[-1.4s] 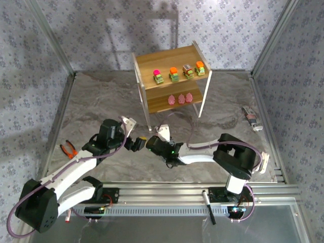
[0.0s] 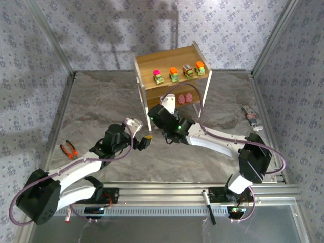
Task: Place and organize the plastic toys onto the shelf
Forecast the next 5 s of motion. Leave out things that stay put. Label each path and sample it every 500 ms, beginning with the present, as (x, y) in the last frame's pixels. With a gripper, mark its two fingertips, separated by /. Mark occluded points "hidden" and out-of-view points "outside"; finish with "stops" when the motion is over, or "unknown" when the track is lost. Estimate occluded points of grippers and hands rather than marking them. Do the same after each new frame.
robot's left gripper: (137, 125)/(150, 136) (141, 129)/(154, 141) (140, 128)/(153, 139) (140, 128)/(153, 139) (140, 128)/(153, 139) (139, 128)/(153, 139) (139, 127)/(153, 139) (140, 124)/(153, 136) (139, 123)/(152, 134) (133, 122)/(147, 133) (129, 124)/(143, 133)
robot's right gripper: (163, 108)/(166, 108) (162, 105)/(165, 105) (162, 101)/(165, 102) (161, 101)/(164, 102) (159, 104)/(164, 104) (158, 104)/(165, 104) (158, 103)/(166, 103) (159, 103)/(168, 104) (166, 112)/(176, 113) (183, 123)/(198, 123) (210, 123)/(229, 126)

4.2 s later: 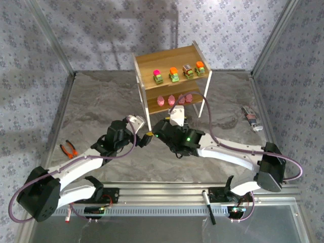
robot's left gripper: (137, 121)/(151, 132) (132, 124)/(146, 134) (126, 123)/(141, 132) (119, 122)/(135, 129) (104, 119)/(121, 123) (101, 119)/(118, 121) (100, 115)/(117, 118) (100, 114)/(117, 116) (100, 115)/(116, 117) (98, 115)/(115, 116) (97, 115)/(114, 115)
robot's right gripper: (170, 118)/(181, 118) (195, 124)/(211, 126) (220, 123)/(240, 128) (237, 127)/(256, 136) (238, 124)/(255, 131) (231, 119)/(249, 124) (224, 115)/(242, 118) (221, 113)/(237, 115) (218, 114)/(234, 115) stops

